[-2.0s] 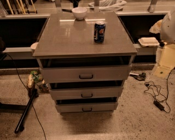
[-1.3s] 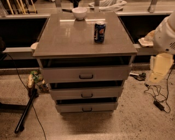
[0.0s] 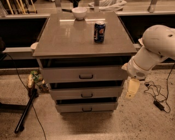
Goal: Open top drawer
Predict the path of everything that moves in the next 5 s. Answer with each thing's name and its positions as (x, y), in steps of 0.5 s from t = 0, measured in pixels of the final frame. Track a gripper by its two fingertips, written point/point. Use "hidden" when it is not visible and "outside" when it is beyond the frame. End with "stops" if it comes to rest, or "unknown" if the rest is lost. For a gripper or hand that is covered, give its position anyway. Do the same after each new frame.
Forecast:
robot gripper with yellow fingers: (129, 98)/(122, 68) (127, 97)/(117, 65) (125, 96)/(113, 62) (124, 95)/(111, 60) (123, 95)/(112, 61) (121, 93)/(112, 62) (118, 91)/(111, 62) (115, 89)/(111, 62) (114, 88)/(111, 63) (112, 87)/(111, 65) (112, 83)/(110, 68)

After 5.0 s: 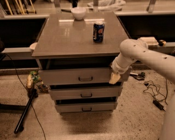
gray drawer with black handle: (85, 72) (86, 75) (86, 77) (86, 77) (86, 77) (86, 77) (86, 77) (86, 78) (86, 80) (86, 82) (86, 83)
robot gripper with yellow fingers: (112, 83)/(110, 68) (112, 83)/(111, 76) (113, 84)/(111, 78) (112, 85)/(110, 78) (111, 87)/(110, 77) (114, 98)/(108, 75) (115, 104)/(107, 75) (114, 102)/(108, 78) (114, 99)/(109, 83) (113, 96)/(110, 87) (113, 95)/(110, 89)

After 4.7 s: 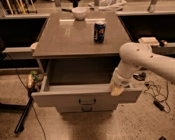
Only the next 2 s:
robot gripper with yellow fingers: (113, 95)/(110, 89) (113, 96)/(110, 90) (113, 96)/(110, 91) (119, 95)/(113, 83) (133, 97)/(120, 66)

